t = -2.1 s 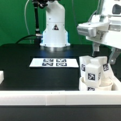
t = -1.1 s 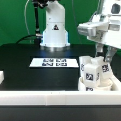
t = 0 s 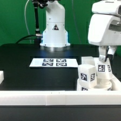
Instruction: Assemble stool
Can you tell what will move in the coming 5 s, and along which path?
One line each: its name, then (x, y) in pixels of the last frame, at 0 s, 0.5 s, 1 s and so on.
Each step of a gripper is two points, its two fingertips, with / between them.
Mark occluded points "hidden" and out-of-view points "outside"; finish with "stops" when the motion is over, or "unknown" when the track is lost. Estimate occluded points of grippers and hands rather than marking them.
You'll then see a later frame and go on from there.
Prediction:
white stool leg: (87, 76) (82, 73) (79, 71) (79, 71) (78, 71) (77, 71) stops
round white stool seat: (94, 86) (92, 85) (90, 85) (89, 84) (88, 84) stops
gripper: (104, 61)/(108, 60) (100, 60)/(110, 60) (97, 59)/(109, 60) (95, 60)/(106, 61) (98, 59)/(107, 62) (97, 61)/(103, 63) (99, 62)/(102, 64) (102, 57)/(109, 60) (102, 57)/(119, 59) (99, 58)/outside (97, 59)/(120, 57)

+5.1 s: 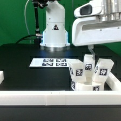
white stool leg: (103, 71) (103, 71) (103, 71) (103, 71) (103, 71) (103, 71) (103, 71) (103, 71) (104, 72) (106, 72) (108, 72)
white stool leg: (77, 71) (77, 71) (77, 71) (77, 71) (77, 71) (77, 71) (77, 71) (78, 71) (79, 72) (83, 72) (87, 73)
white stool leg: (89, 66) (89, 66) (89, 66) (89, 66) (89, 66) (89, 66) (90, 66) (90, 66) (91, 66) (93, 66) (94, 67)
round white stool seat: (88, 85) (88, 85) (88, 85) (88, 85) (88, 85) (88, 85) (88, 85) (89, 85) (90, 85) (93, 85) (96, 86)
gripper: (98, 59)/outside (98, 60)/(118, 57) (100, 61)/(112, 58) (96, 64)/(101, 59) (102, 65)/(99, 60) (103, 65)/(99, 61) (101, 65)/(100, 62) (99, 65)/(102, 63) (98, 64)/(106, 63) (100, 64)/(111, 64) (102, 64)/(114, 64)

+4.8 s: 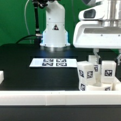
white stool leg: (86, 73) (88, 74) (89, 75) (90, 75) (90, 76) stops
white stool leg: (94, 67) (93, 67) (92, 67) (92, 67) (91, 67) (91, 67) stops
gripper: (102, 64)/(114, 64) (103, 64)/(115, 64) (105, 64)/(115, 65) (108, 64)/(114, 65) (110, 64)/(112, 65) (112, 64)/(109, 66) (112, 64)/(107, 66) (114, 60)/(106, 64) (113, 56)/(110, 57) (109, 56)/(120, 56) (106, 57)/outside

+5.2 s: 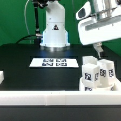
white stool leg: (107, 73) (107, 73) (107, 73) (107, 73) (107, 73) (107, 73) (107, 73) (107, 72) (108, 73) (109, 73) (110, 74)
gripper: (105, 57)/outside (104, 58)/outside (103, 59)/outside (102, 63)/(118, 59) (104, 65)/(120, 62) (105, 67)/(115, 65) (105, 67)/(114, 65) (104, 66)/(115, 65) (103, 66)/(115, 66) (104, 65)/(114, 67) (105, 65)/(113, 67)

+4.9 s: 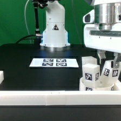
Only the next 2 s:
white stool leg: (91, 76) (89, 75) (86, 73) (85, 72) (84, 71)
white stool leg: (90, 67) (91, 67) (93, 67) (95, 67) (96, 66)
round white stool seat: (97, 86) (96, 86) (95, 86) (95, 85) (95, 84)
gripper: (105, 65)/(114, 67) (106, 65)/(111, 67) (109, 65)/(107, 67) (109, 65)/(105, 67) (109, 65)/(103, 67)

